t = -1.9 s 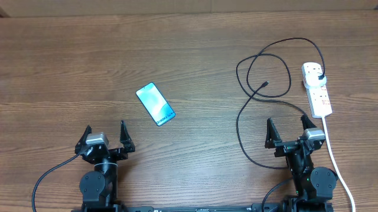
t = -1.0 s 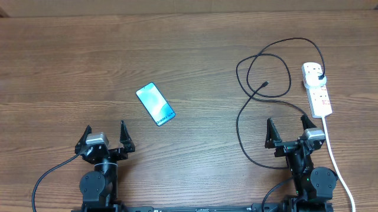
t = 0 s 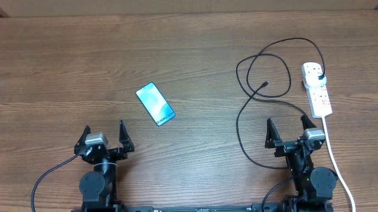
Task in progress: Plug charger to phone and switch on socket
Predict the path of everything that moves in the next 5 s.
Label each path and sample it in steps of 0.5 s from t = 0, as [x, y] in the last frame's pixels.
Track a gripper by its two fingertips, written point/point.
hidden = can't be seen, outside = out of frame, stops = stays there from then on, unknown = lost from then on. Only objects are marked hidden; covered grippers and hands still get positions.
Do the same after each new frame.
robot's left gripper: [90, 127]/[121, 122] [89, 128]/[121, 122] [97, 126]/[127, 122] [86, 113]/[120, 110] [92, 90]/[125, 84] [119, 93]/[149, 88] [122, 97]/[150, 82] [136, 103]/[159, 88] [142, 108]/[165, 94] [146, 110]/[167, 95] [148, 111]/[170, 98]

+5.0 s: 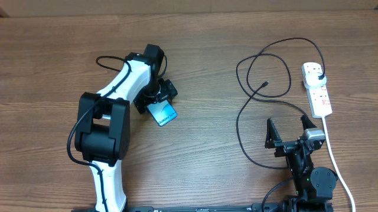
blue-screen smartphone: [157, 105] [157, 105] [157, 105] [157, 105] [157, 105] [157, 105] [157, 106] [158, 107] [157, 106] [160, 106] [174, 112]
robot's left gripper: [148, 111]/[170, 98] [148, 110]/[167, 100] [148, 109]/[169, 103] [145, 106]/[170, 101] [145, 107]/[170, 100] [145, 107]/[169, 99] [147, 108]/[167, 101] [147, 108]/[167, 102] [147, 111]/[166, 105] [150, 107]/[169, 101] [167, 115]/[186, 107]

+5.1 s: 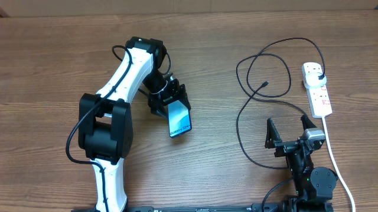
blue-screen smartphone: [177, 113] [192, 111] [195, 110] [196, 109] stops
robot's left gripper: [171, 116]/[189, 108] [185, 115]/[201, 103] [189, 113]/[204, 100] stops
robot's right gripper: [271, 119]/[302, 116] [271, 119]/[302, 116] [259, 126]/[277, 120] [256, 130]/[267, 124] [267, 117]/[280, 121] [230, 120]/[247, 125] [194, 121]/[219, 123] [183, 115]/[207, 119] [186, 115]/[201, 119] [191, 110]/[199, 113] [195, 112]/[197, 113]

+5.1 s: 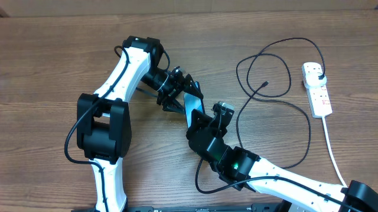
blue-screen smartphone: [194, 107] [198, 109] [219, 104] [214, 103] [202, 103] [188, 103] [183, 105] [182, 109] stops
robot's left gripper: [188, 110]/[202, 97] [186, 112]/[205, 96] [157, 104]/[169, 84] [120, 113]/[150, 106] [94, 143]/[123, 125] [165, 111]/[170, 93] [181, 111]/[184, 100] [180, 108]/[181, 99] [178, 103]/[178, 99] stops
robot's right gripper: [195, 113]/[197, 113] [197, 114]/[197, 114] [223, 112]/[223, 112] [232, 104]/[232, 104] [207, 108]/[207, 108] [195, 110]/[195, 110] [187, 111]/[187, 111] stops

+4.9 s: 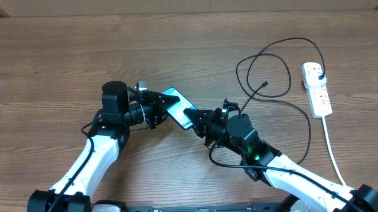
blue-screen smartphone: [181, 109] [181, 109] [182, 108] [182, 107] [182, 112] [182, 124] [182, 126] stops
robot's left gripper: [178, 103]/[178, 98] [178, 103]/[179, 98] [181, 103]/[181, 99] [182, 101]/[182, 99] [181, 103]/[181, 102] [180, 120]/[181, 119] [180, 120]/[180, 120] [180, 122]/[181, 122] stops
robot's right gripper: [186, 113]/[186, 113] [186, 114]/[186, 114] [186, 113]/[186, 113] [187, 112]/[187, 112] [189, 114]/[192, 129] [211, 113]/[227, 129] [238, 90]/[260, 106] [257, 81]/[264, 86] [256, 87]/[262, 91] [255, 86]/[260, 90] [249, 86]/[260, 94]

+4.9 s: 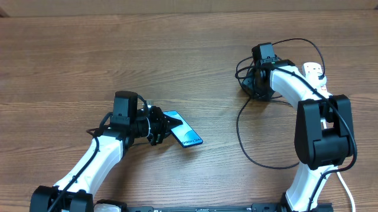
blue-screen smartphone: [182, 129] [182, 129] [182, 129] [182, 129] [183, 127] [182, 119] [178, 108] [178, 108] [177, 98] stops
black charger cable: [275, 97] [275, 98] [275, 98] [274, 99] [274, 97] [275, 99] [273, 107] [267, 114] [264, 113] stops
robot's left gripper: [180, 123]/[180, 123] [180, 123]/[180, 123] [180, 123]/[180, 123] [180, 123]/[180, 123] [181, 123]/[181, 123] [187, 113]/[187, 113] [181, 100]/[181, 100] [182, 100]/[182, 100] [182, 86]/[182, 86] [182, 93]/[182, 93] [181, 91]/[181, 91]
robot's right gripper: [248, 85]/[260, 94] [250, 90]/[255, 93] [252, 91]/[253, 93] [254, 92]/[254, 92] [250, 78]/[250, 78] [243, 94]/[243, 94] [236, 138]/[236, 138] [200, 160]/[200, 160] [190, 149]/[190, 149] [195, 150]/[195, 150] [191, 151]/[191, 151]

